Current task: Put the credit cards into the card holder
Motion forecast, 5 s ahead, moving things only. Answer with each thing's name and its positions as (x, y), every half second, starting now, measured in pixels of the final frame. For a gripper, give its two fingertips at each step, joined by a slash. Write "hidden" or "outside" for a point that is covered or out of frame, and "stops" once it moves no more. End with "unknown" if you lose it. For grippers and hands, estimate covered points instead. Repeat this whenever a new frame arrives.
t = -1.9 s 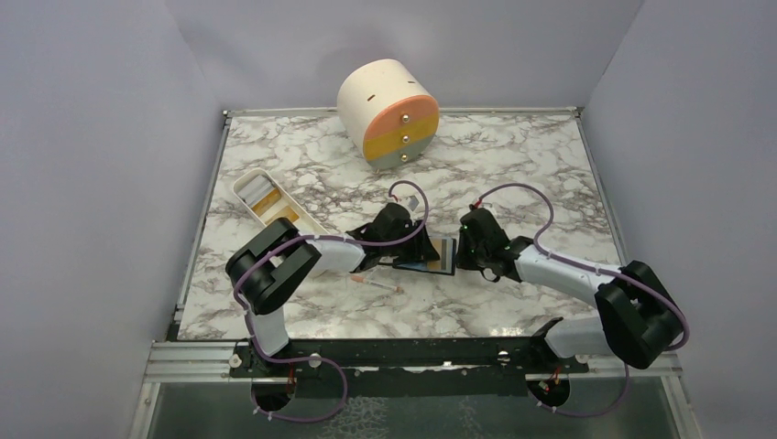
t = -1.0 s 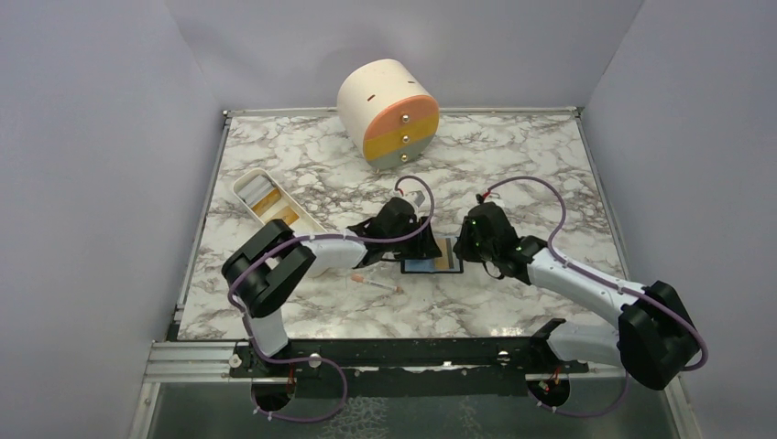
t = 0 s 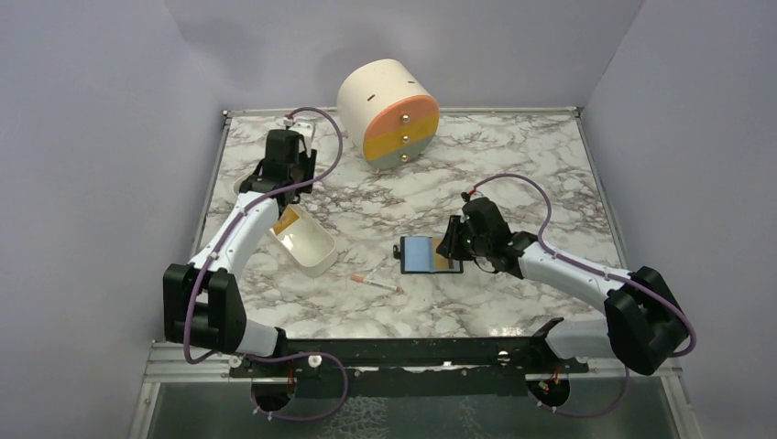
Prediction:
robot's left gripper: (293, 176)/(307, 178) (251, 171)/(268, 176) (253, 180)/(269, 188) (253, 188)/(269, 196) (251, 192)/(267, 200) (253, 190)/(264, 196) (261, 194)/(262, 194) (271, 195)/(271, 195) (270, 179)/(270, 179) (319, 173)/(319, 173) (369, 199)/(369, 199)
robot's right gripper: (438, 249)/(445, 249) (438, 248)/(445, 249) (439, 249)/(446, 250) (439, 251)/(446, 251) (439, 251)/(446, 251) (439, 251)/(446, 251) (439, 249)/(446, 249) (440, 245)/(447, 245) (442, 242)/(449, 242) (429, 232)/(436, 231) (406, 224)/(415, 224)

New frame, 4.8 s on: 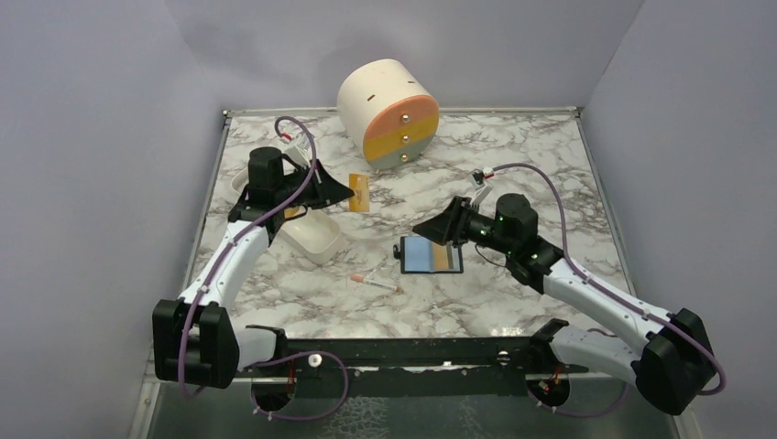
gold credit card: (358, 193) (382, 206) (402, 217) (406, 219) (417, 226) (426, 233) (433, 240) (441, 245) stops
robot's left gripper: (354, 191)/(354, 191) (384, 206)/(384, 206) (394, 214)/(394, 214) (390, 216)/(395, 215) (385, 216)/(398, 217) (391, 230)/(408, 233) (395, 243)/(412, 247) (393, 248)/(407, 252) (398, 250)/(399, 250) stops
robot's right gripper: (414, 228)/(421, 227) (403, 220)/(410, 219) (405, 218)/(407, 218) (412, 219)/(413, 219) (421, 224)/(422, 224) (432, 230)/(434, 230) (437, 243)/(438, 243) (444, 243)/(446, 243) (450, 243)/(451, 243) (444, 243)/(446, 243) (442, 246)/(444, 246)

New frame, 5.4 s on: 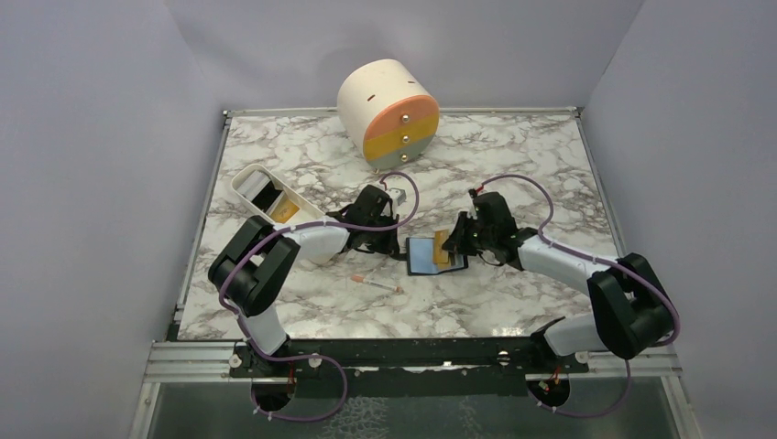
gold credit card: (442, 247) (442, 251) (440, 255) (440, 260) stops
robot's right gripper: (443, 246)/(445, 247) (445, 250)/(447, 251) (441, 256)/(442, 256) (444, 262)/(447, 263) stops

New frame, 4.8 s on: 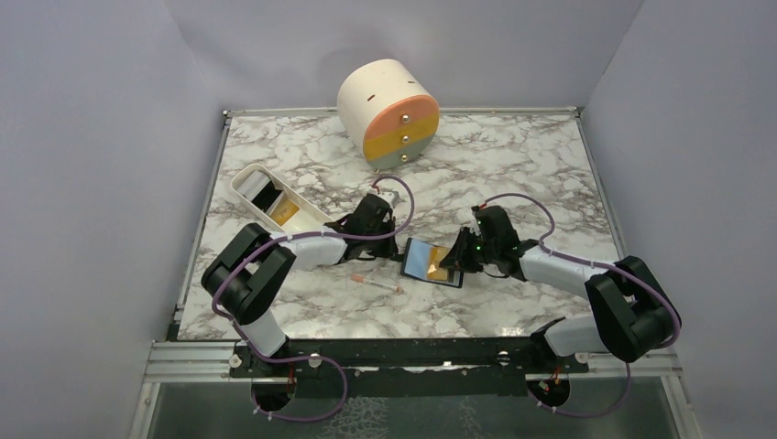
gold credit card: (439, 263) (439, 263) (441, 263) (447, 266) (453, 267) stops
black card holder with blue sleeves: (432, 263) (432, 263) (433, 263) (441, 265) (445, 266) (448, 266) stops
robot's left gripper: (397, 251)/(397, 251) (394, 251)/(398, 252) (396, 249)/(407, 251) (404, 261)/(408, 261) (404, 264)/(407, 264) (409, 260)/(417, 261) (413, 263)/(421, 263) (418, 266)/(418, 266) stops
robot's right gripper: (442, 264)/(445, 265) (440, 263)/(443, 264) (439, 262)/(445, 265) (445, 264)/(453, 267) (449, 265)/(459, 268) (449, 264)/(461, 268) (455, 265)/(463, 267) (452, 264)/(457, 266) (447, 264)/(456, 267) (454, 262)/(468, 267) (463, 266)/(470, 268)

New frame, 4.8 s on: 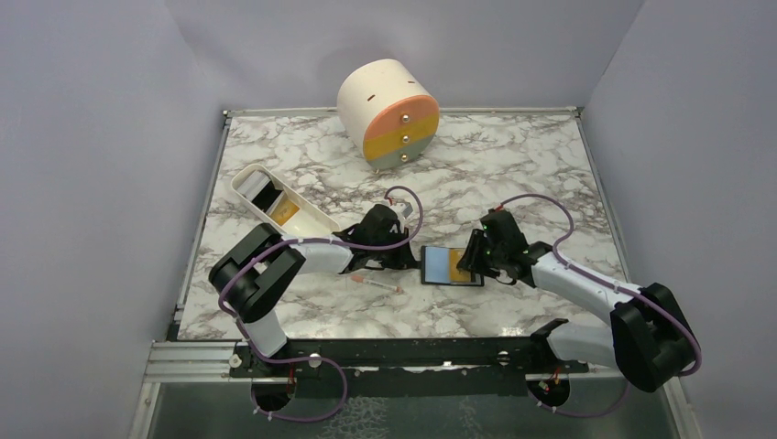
gold credit card: (460, 266) (456, 265) (449, 264) (441, 261) (435, 257) (432, 255) stops
robot's left gripper: (413, 263)/(414, 263) (413, 263)/(414, 263) (413, 263)/(414, 263) (412, 263)/(413, 263) (407, 256)/(408, 257) (406, 255)/(407, 255) (406, 255)/(407, 255) (403, 247)/(411, 248) (419, 247)/(430, 247) stops
robot's right gripper: (460, 264)/(471, 268) (463, 265)/(467, 266) (455, 265)/(459, 266) (445, 264)/(450, 265) (441, 250)/(449, 251) (437, 254)/(443, 255) (431, 255)/(437, 256) (439, 252)/(443, 252) stops

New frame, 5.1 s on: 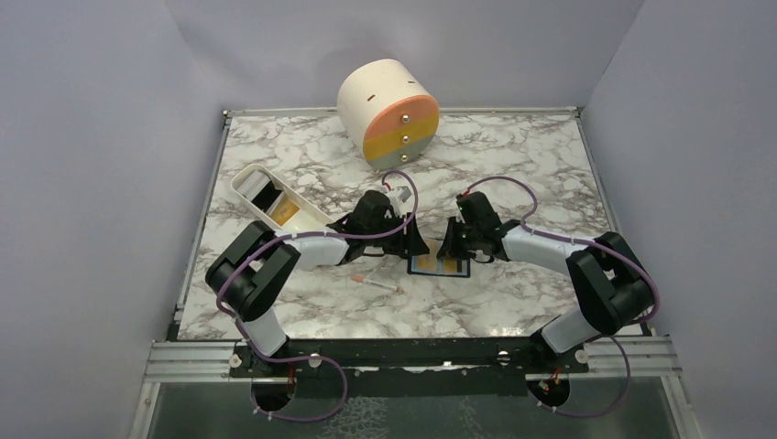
robot's left gripper: (417, 249)/(429, 250) (415, 252)/(427, 253) (417, 252)/(428, 253) (426, 255)/(436, 255) (440, 249)/(449, 249) (451, 248)/(461, 249) (435, 235)/(447, 238) (353, 182)/(370, 187) (284, 168)/(303, 173) (263, 183)/(287, 192) (256, 188)/(279, 199)
robot's right gripper: (439, 255)/(441, 255) (439, 255)/(441, 256) (438, 255)/(441, 256) (437, 255)/(441, 255) (446, 251)/(456, 252) (463, 247)/(478, 250) (462, 241)/(477, 243) (456, 238)/(470, 239) (450, 239)/(463, 240) stops

